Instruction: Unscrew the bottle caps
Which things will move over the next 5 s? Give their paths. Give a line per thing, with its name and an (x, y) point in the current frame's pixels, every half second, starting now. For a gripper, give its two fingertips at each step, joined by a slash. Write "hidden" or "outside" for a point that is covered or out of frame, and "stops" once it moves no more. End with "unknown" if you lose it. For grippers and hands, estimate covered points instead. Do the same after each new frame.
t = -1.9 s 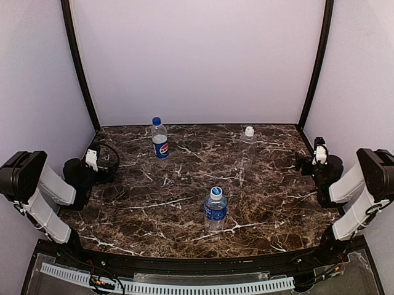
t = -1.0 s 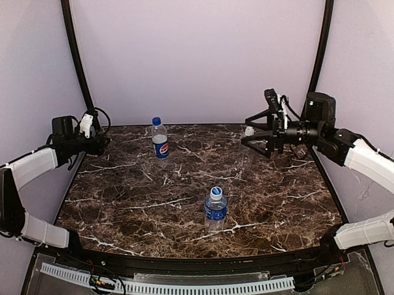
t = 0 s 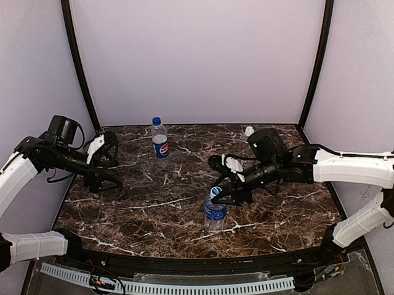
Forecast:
blue-label water bottle: (215, 211) (201, 194) (172, 162) (168, 155) (160, 144) (154, 136) (154, 146) (153, 171) (152, 192) (160, 177) (155, 142)
blue and white bottle cap: (216, 192) (208, 164) (189, 130) (186, 124) (183, 122) (182, 126) (184, 136) (183, 159) (181, 181) (190, 165) (181, 129)
robot's left gripper: (119, 164)/(122, 184) (129, 164)/(131, 190) (161, 155)/(166, 180) (166, 156)/(170, 170) (151, 138)/(157, 150) (147, 129)/(152, 142) (148, 130)/(153, 143) (154, 155)/(157, 168) (153, 198)/(149, 211) (161, 171)/(161, 185) (149, 138)/(154, 150)
robot's right gripper: (213, 202)/(213, 189) (203, 173)/(205, 167) (182, 135)/(186, 133) (179, 128)/(182, 126) (182, 118)/(196, 116) (177, 124)/(189, 125) (181, 123)/(186, 124) (178, 146)/(181, 140) (181, 193)/(177, 182) (183, 175)/(186, 135) (177, 137)/(195, 129)

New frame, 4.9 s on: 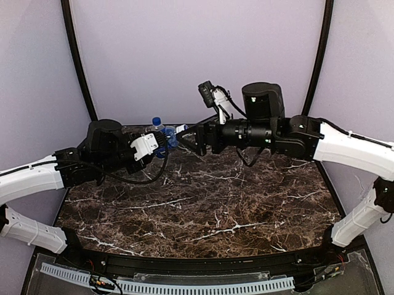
blue-label water bottle: (155, 143) (154, 140) (153, 145) (151, 173) (153, 198) (156, 176) (154, 154) (152, 149) (152, 153) (146, 183) (141, 207)
blue and white bottle cap: (182, 130) (181, 128) (180, 133) (178, 163) (180, 190) (183, 168) (181, 144) (179, 140) (179, 144) (174, 178) (170, 204)
robot's left gripper: (150, 140)/(155, 152) (148, 136)/(154, 148) (149, 137)/(154, 149) (155, 173)/(156, 186) (150, 207)/(146, 219) (157, 171)/(159, 184) (148, 143)/(153, 155) (147, 143)/(152, 155) (148, 143)/(153, 156) (153, 192)/(151, 205) (147, 210)/(144, 221)
robot's right gripper: (178, 136)/(196, 126) (179, 126)/(193, 124) (179, 129)/(185, 128) (180, 167)/(181, 159) (180, 202)/(175, 193) (183, 171)/(189, 130) (170, 136)/(186, 130) (175, 140)/(189, 136) (177, 142)/(182, 140) (177, 190)/(177, 181) (174, 207)/(169, 199)

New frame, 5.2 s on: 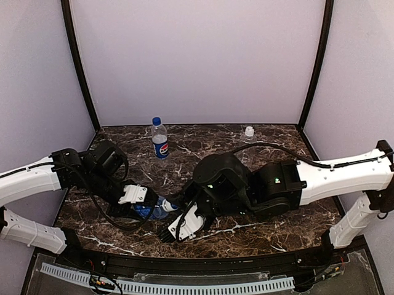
blue-label water bottle: (141, 208) (145, 205) (155, 171) (152, 153) (152, 153) (152, 173) (149, 183) (120, 149) (111, 149) (114, 152) (118, 159)
blue and white bottle cap: (171, 205) (175, 201) (182, 163) (179, 145) (179, 145) (180, 169) (185, 189) hidden hidden (171, 235) (171, 235)
robot's left gripper: (147, 209)/(144, 220) (153, 205)/(150, 216) (156, 166)/(157, 177) (151, 149)/(154, 159) (150, 149)/(154, 159) (154, 183)/(154, 193) (149, 180)/(150, 189) (114, 146)/(120, 151) (114, 153)/(119, 158) (120, 156)/(124, 162) (127, 163)/(128, 172)
robot's right gripper: (174, 206)/(169, 199) (175, 209)/(163, 175) (180, 152)/(194, 124) (177, 144)/(195, 140) (176, 148)/(182, 146) (184, 201)/(183, 191) (185, 189)/(184, 178) (174, 228)/(174, 220) (171, 239)/(172, 230) (158, 221)/(163, 192) (117, 159)/(126, 128)

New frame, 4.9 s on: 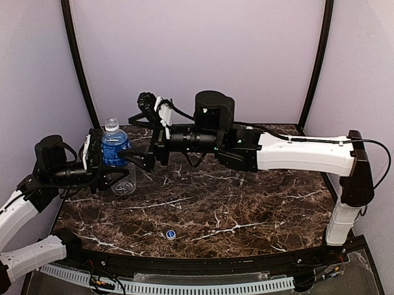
blue-label water bottle: (118, 159) (118, 160) (123, 166) (135, 176) (133, 174) (112, 160) (69, 158) (83, 168) (85, 168) (86, 169) (85, 172)
robot's left gripper: (127, 163)/(128, 171) (128, 164)/(129, 173) (127, 154)/(129, 177) (121, 141)/(123, 159) (125, 148)/(126, 155) (114, 136)/(119, 141) (66, 133)/(72, 135) (75, 147)/(81, 148) (75, 145)/(81, 146) (75, 147)/(84, 148) (70, 147)/(86, 147)
robot's right gripper: (119, 153)/(130, 121) (113, 156)/(119, 138) (120, 164)/(123, 150) (129, 174)/(132, 161) (129, 174)/(132, 162) (128, 178)/(137, 149) (134, 183)/(143, 152) (128, 190)/(136, 156) (127, 197)/(135, 162) (129, 199)/(136, 164) (130, 197)/(137, 161)

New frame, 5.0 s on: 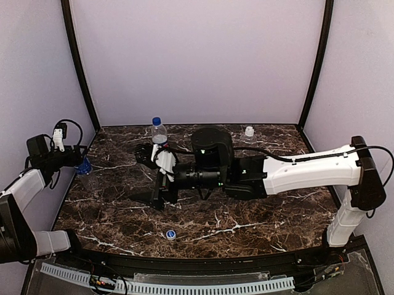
clear unlabeled bottle with white cap: (247, 149) (247, 149) (247, 149) (247, 149) (247, 149) (244, 149) (204, 146) (166, 140) (160, 136) (151, 130) (147, 125)
robot's left gripper: (71, 147)/(86, 148) (64, 130)/(82, 132) (72, 100)/(89, 108) (118, 131)/(128, 149) (131, 133)/(140, 150) (131, 135)/(141, 152) (144, 142)/(153, 162) (154, 143)/(163, 163) (155, 142)/(162, 155) (142, 123)/(150, 140) (140, 116)/(148, 134)
robot's right gripper: (130, 198)/(137, 162) (147, 167)/(165, 138) (239, 117)/(263, 110) (242, 131)/(259, 126) (244, 135)/(255, 131) (244, 131)/(249, 129) (206, 121)/(211, 120) (171, 111)/(174, 110) (168, 112)/(173, 111) (169, 109)/(184, 111) (169, 120)/(177, 121)

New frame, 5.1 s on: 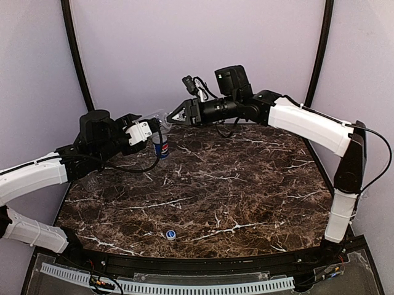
clear unlabeled bottle with white cap: (147, 125) (148, 127) (154, 168) (153, 180) (159, 163) (152, 138) (152, 137) (153, 138) (156, 142) stops
robot's left gripper: (140, 117)/(148, 134) (141, 118)/(148, 135) (152, 165)/(152, 183) (154, 183)/(151, 200) (157, 165)/(157, 184) (144, 133)/(153, 150) (143, 131)/(152, 148) (143, 131)/(152, 148) (146, 136)/(154, 153) stops
robot's right gripper: (169, 120)/(177, 121) (171, 120)/(173, 121) (175, 163)/(175, 155) (179, 178)/(174, 170) (187, 170)/(183, 129) (182, 121)/(195, 120) (173, 116)/(183, 120) (174, 129)/(178, 130) (172, 130)/(178, 132) (171, 131)/(179, 133) (174, 136)/(178, 136)

